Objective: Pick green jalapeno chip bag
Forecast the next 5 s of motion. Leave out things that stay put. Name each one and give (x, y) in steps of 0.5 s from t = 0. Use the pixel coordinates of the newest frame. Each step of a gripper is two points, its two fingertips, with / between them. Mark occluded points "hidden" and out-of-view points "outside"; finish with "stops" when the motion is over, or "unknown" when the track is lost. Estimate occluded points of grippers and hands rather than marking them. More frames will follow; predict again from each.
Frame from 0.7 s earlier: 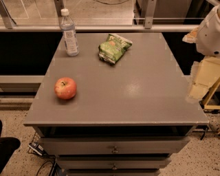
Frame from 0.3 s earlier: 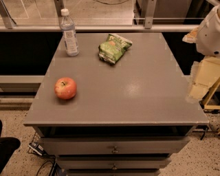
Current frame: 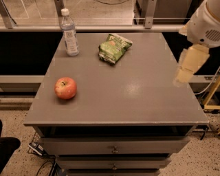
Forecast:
robot gripper with yellow fingers: (178, 85)/(180, 32) (151, 60)/(170, 28) (130, 41)/(158, 26) (118, 30)/(150, 25) (118, 29)/(150, 25) (109, 42)/(144, 33) (101, 54)/(138, 41) (99, 57)/(133, 46) (98, 57)/(127, 51) (102, 56)/(123, 51) (104, 56)/(121, 51)

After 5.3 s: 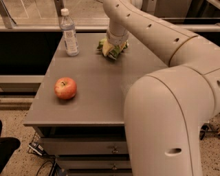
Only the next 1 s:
green jalapeno chip bag: (112, 47) (111, 41) (109, 35)
robot gripper with yellow fingers: (105, 56)/(120, 51) (104, 50)/(119, 44) (102, 44)/(118, 38)

